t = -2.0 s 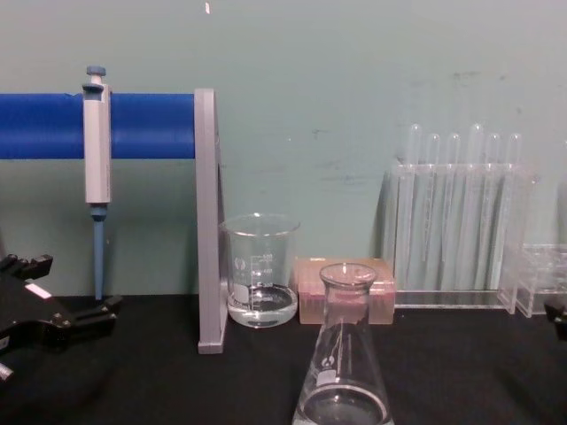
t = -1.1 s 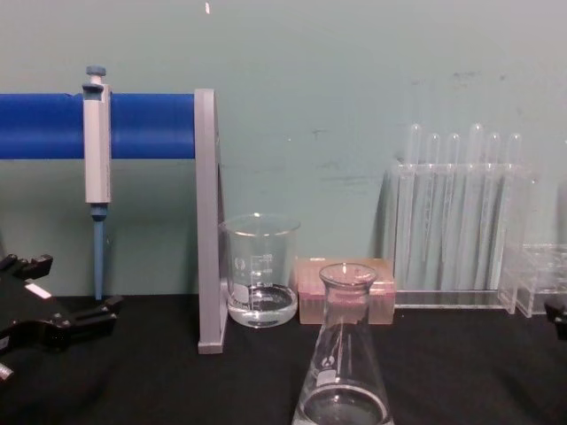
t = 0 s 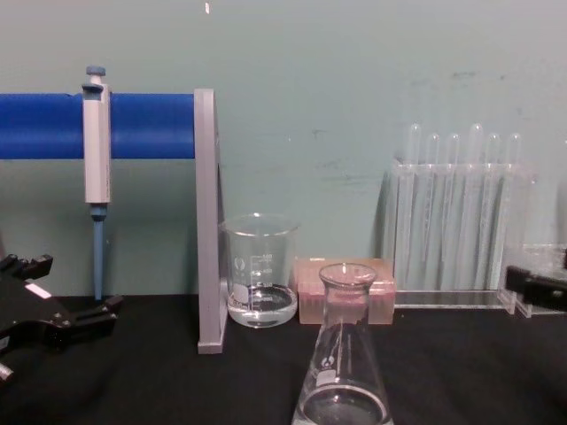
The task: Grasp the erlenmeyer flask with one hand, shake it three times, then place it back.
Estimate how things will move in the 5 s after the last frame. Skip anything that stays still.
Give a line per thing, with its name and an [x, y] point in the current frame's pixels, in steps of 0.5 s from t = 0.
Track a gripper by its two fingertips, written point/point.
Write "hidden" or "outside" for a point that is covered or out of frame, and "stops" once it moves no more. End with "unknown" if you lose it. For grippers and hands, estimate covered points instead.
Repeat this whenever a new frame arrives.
glass erlenmeyer flask: [344, 362] [344, 362] [344, 362] [344, 362] [344, 362] [344, 362] [344, 362] [345, 357] [354, 317] [370, 260] [384, 240]
robot's right gripper: [509, 276]/outside [430, 301]/[480, 274] [368, 318]/[417, 285] [322, 312]/[372, 279] [301, 312]/[351, 279] [301, 316]/[351, 282] [307, 310]/[344, 285] [315, 304]/[338, 289] [327, 254]/[351, 242] [356, 161]/[382, 153] [368, 158]/[394, 151]

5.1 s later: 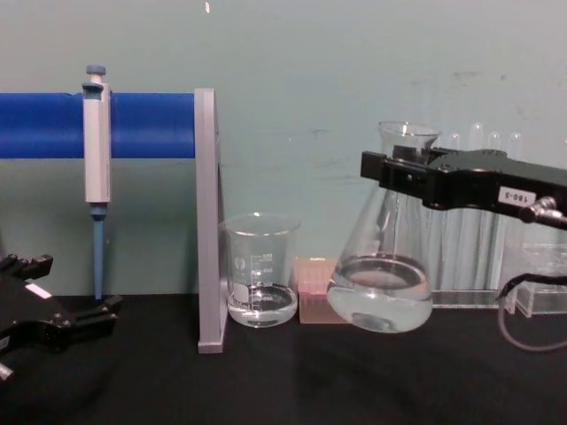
glass erlenmeyer flask: [387, 236] [385, 239] [385, 240] [384, 244] [384, 245] [384, 243] [358, 263] [314, 302] [298, 317] [304, 306] [376, 247]
robot's right gripper: [369, 160]/[395, 153] [367, 164]/[393, 157] [368, 164]/[393, 157] [366, 168]/[392, 160] [365, 169]/[391, 161] [365, 167]/[390, 160] [335, 186]/[358, 175] [283, 217]/[302, 200] [265, 231]/[281, 209] [272, 221]/[289, 201] [353, 171]/[378, 161]

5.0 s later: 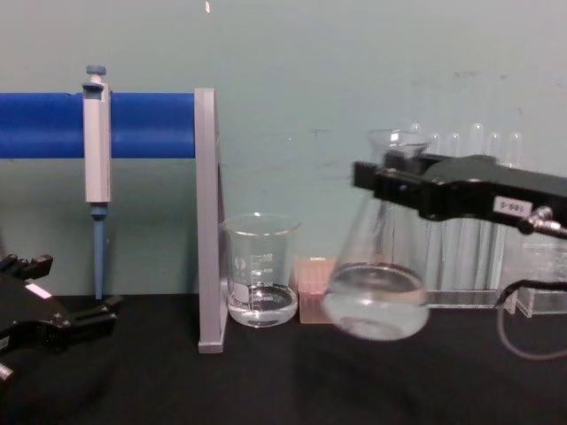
glass erlenmeyer flask: [381, 243] [451, 233] [484, 229] [473, 231] [411, 246] [335, 269] [296, 304] [288, 323] [309, 291] [377, 245] [436, 228]
robot's right gripper: [361, 169]/[386, 160] [451, 156]/[481, 151] [482, 161]/[513, 156] [462, 162]/[493, 157] [389, 169]/[416, 162] [308, 188]/[332, 175] [264, 218]/[283, 198] [255, 237]/[271, 212] [279, 207]/[298, 188] [360, 170]/[384, 162] [434, 154]/[463, 148]

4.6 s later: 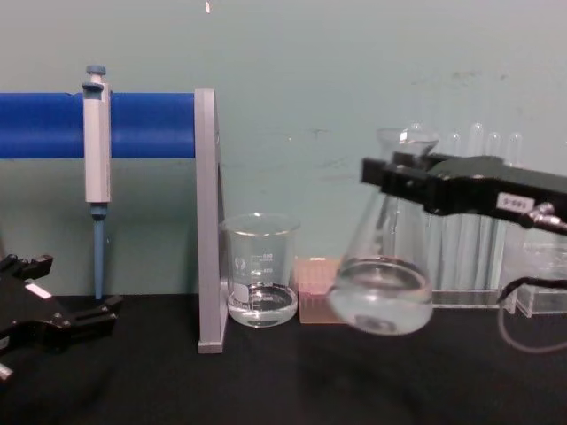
glass erlenmeyer flask: [387, 239] [444, 226] [473, 222] [483, 223] [460, 229] [415, 239] [381, 252] [370, 265] [367, 274] [364, 287] [361, 299]
robot's right gripper: [369, 166]/[394, 158] [439, 154]/[468, 148] [467, 156]/[498, 151] [472, 156]/[503, 151] [457, 156]/[486, 150] [396, 163]/[422, 155] [358, 179]/[380, 168] [348, 190]/[369, 178] [346, 199]/[367, 186] [345, 207]/[365, 195] [340, 223]/[360, 210]

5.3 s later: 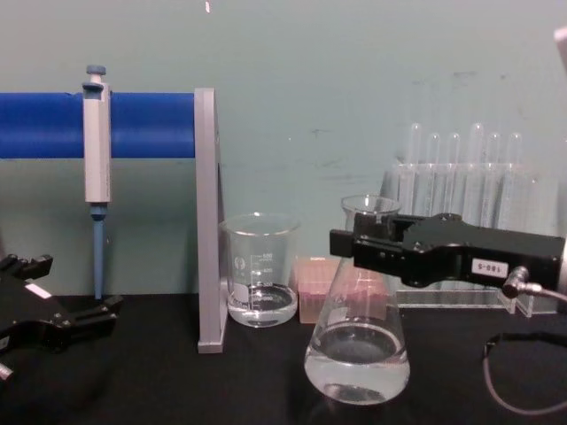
glass erlenmeyer flask: [360, 306] [348, 325] [337, 336] [327, 341] [327, 347] stops
robot's right gripper: [335, 236]/[355, 222] [322, 256]/[342, 242] [309, 269]/[328, 254] [298, 277]/[317, 262] [295, 287]/[314, 271] [297, 294]/[316, 279] [297, 295]/[316, 279] [288, 302]/[324, 272] [286, 305]/[328, 270] [324, 304]/[363, 267] [389, 310]/[425, 272]

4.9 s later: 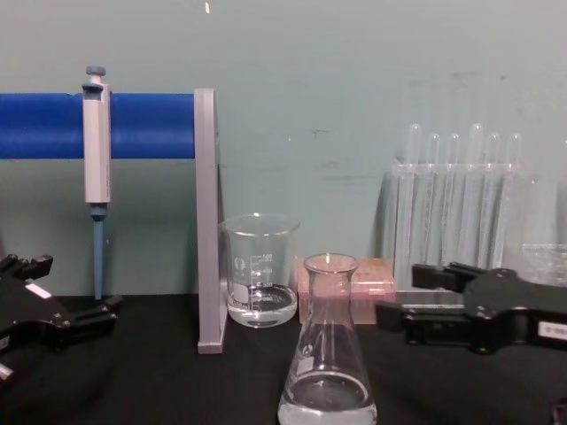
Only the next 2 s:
robot's right gripper: [376, 309]/[413, 272] [430, 279]/[469, 246] [458, 230]/[516, 212] [455, 287]/[516, 272] [452, 305]/[511, 289]

